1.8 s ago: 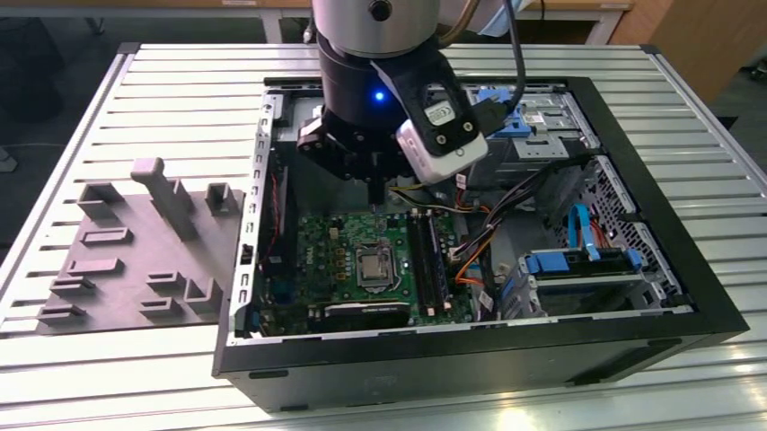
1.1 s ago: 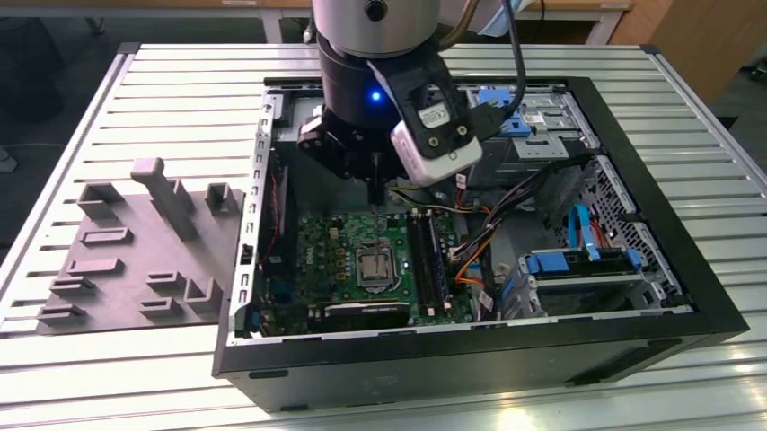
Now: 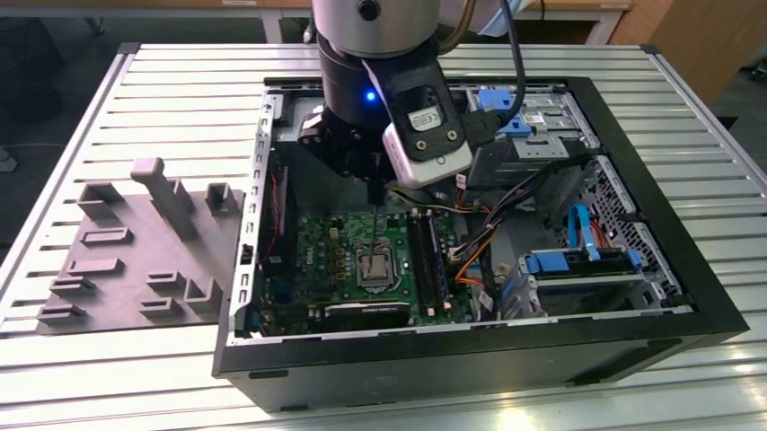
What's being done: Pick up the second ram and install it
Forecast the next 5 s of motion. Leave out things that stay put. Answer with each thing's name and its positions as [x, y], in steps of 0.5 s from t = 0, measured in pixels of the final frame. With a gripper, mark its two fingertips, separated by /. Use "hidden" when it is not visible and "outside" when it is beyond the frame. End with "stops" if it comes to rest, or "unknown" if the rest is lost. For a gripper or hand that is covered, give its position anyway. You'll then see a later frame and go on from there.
RAM stick: [375, 219] [374, 219] [375, 219] [378, 220] [381, 221] [384, 221] [387, 222] [390, 223] [393, 224] [397, 225] [401, 226]
gripper: [379, 198]/[378, 198] [379, 199]/[378, 198] [379, 199]/[378, 199] [381, 199]/[380, 199] [385, 200]/[384, 200] [389, 201]/[387, 201] [392, 202]/[390, 202] [394, 203]/[393, 203] [397, 203]/[395, 203] [400, 204]/[399, 204] [404, 205]/[402, 205]

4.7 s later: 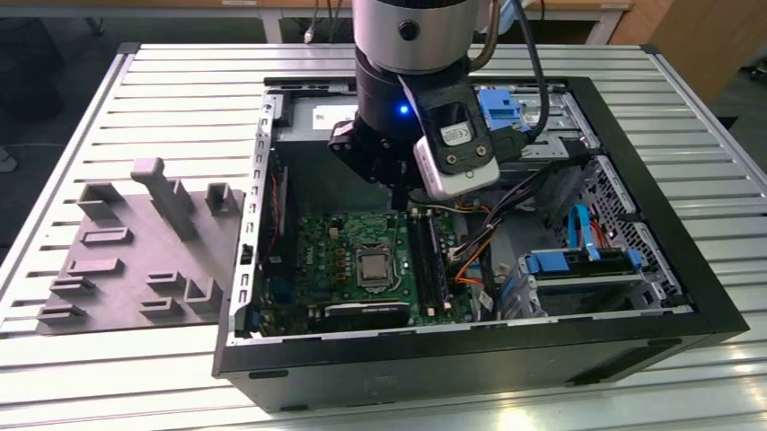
RAM stick: [399, 225] [403, 226] [406, 227] [409, 227] [410, 228] stops

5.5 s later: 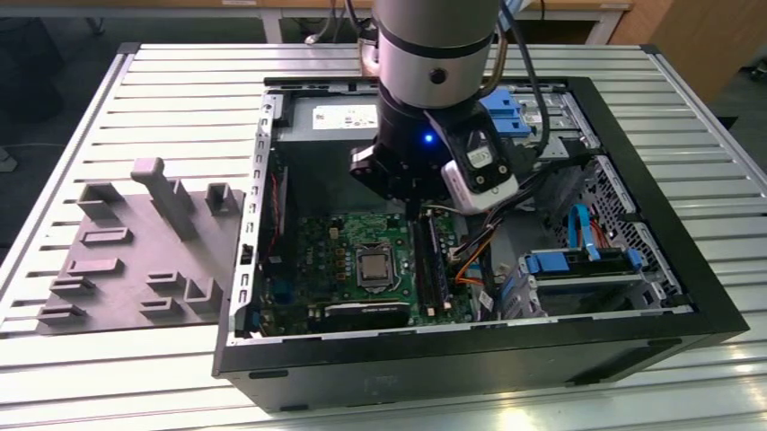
RAM stick: [415, 235] [416, 236] [417, 237] [418, 239] [419, 240] [420, 241] [422, 242] [424, 244] stops
gripper: [413, 215]/[412, 215] [415, 216]/[413, 216] [416, 217]/[415, 217] [416, 218]/[415, 219] [416, 220]/[415, 220] [416, 222]/[415, 222] [417, 224]/[416, 224] [422, 226]/[421, 226] [424, 228]/[423, 228] stops

